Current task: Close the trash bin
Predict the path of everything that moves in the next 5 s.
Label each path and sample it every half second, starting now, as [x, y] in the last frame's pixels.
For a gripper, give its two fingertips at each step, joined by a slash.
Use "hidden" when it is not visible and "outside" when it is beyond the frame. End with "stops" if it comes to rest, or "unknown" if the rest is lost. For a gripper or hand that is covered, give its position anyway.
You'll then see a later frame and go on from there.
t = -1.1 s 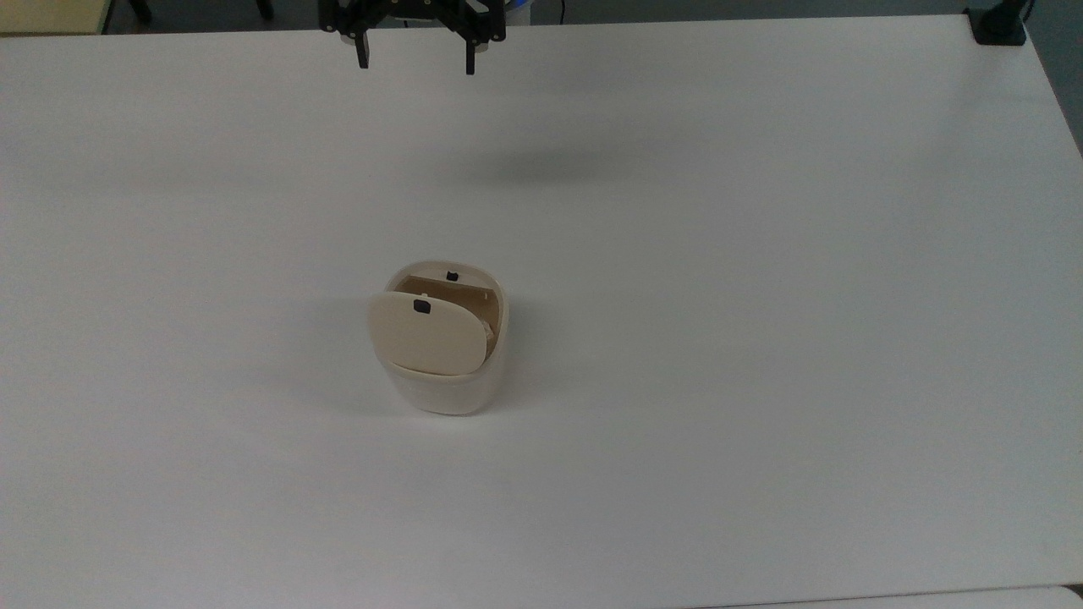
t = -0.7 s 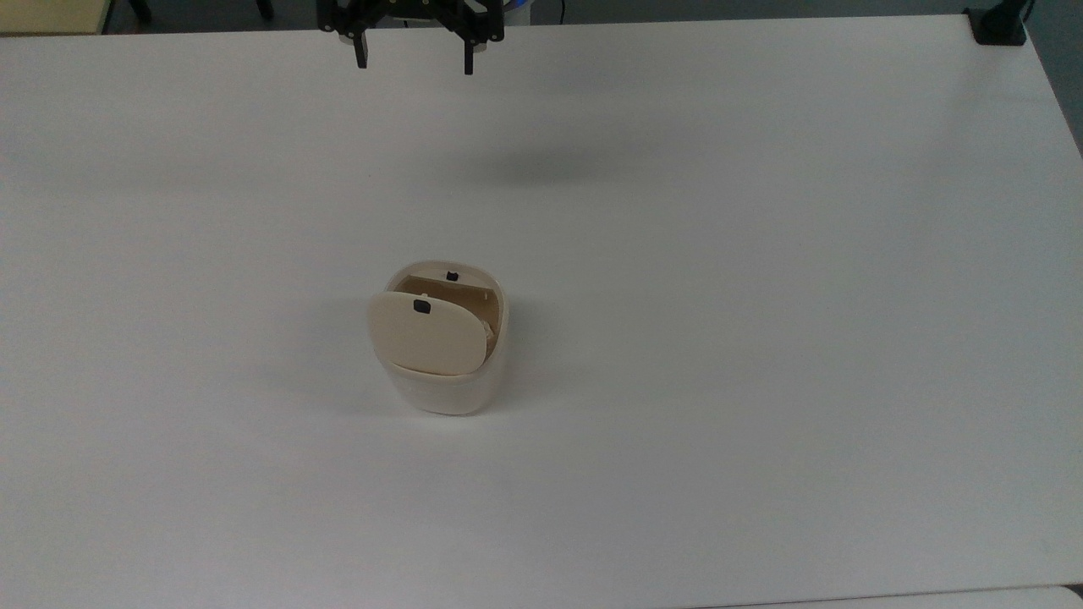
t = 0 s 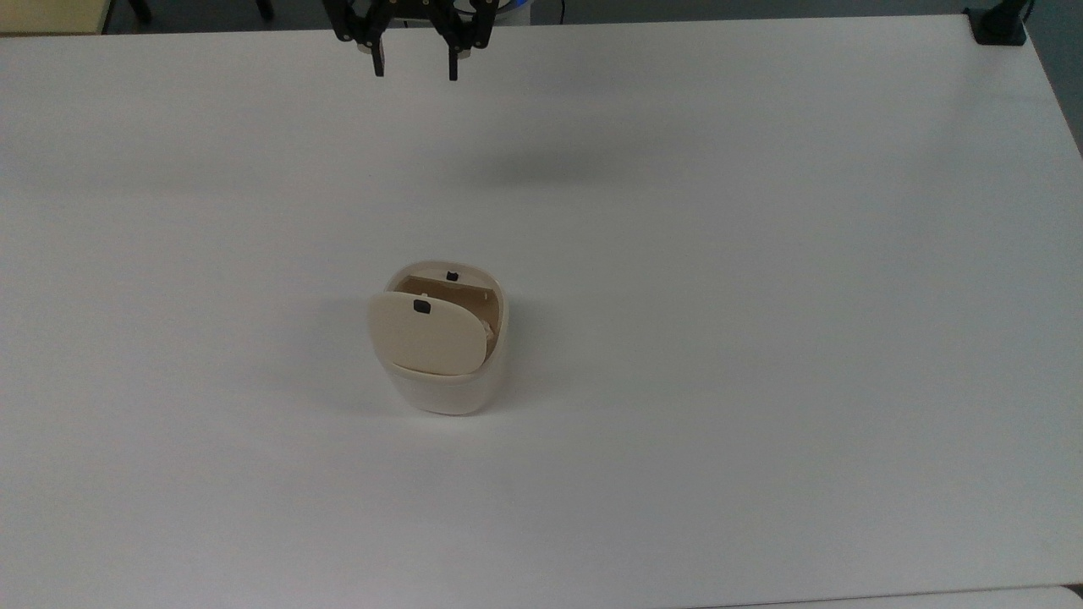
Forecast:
gripper: [387, 74]/[456, 78] [420, 100]/[421, 100] [385, 197]/[386, 197] [361, 303]/[362, 303] [381, 330]/[382, 330] [412, 308]/[413, 308] [451, 288]/[452, 288] [459, 292]/[460, 292] [458, 294]/[460, 294] [452, 219]/[457, 219] [438, 68]/[454, 69]

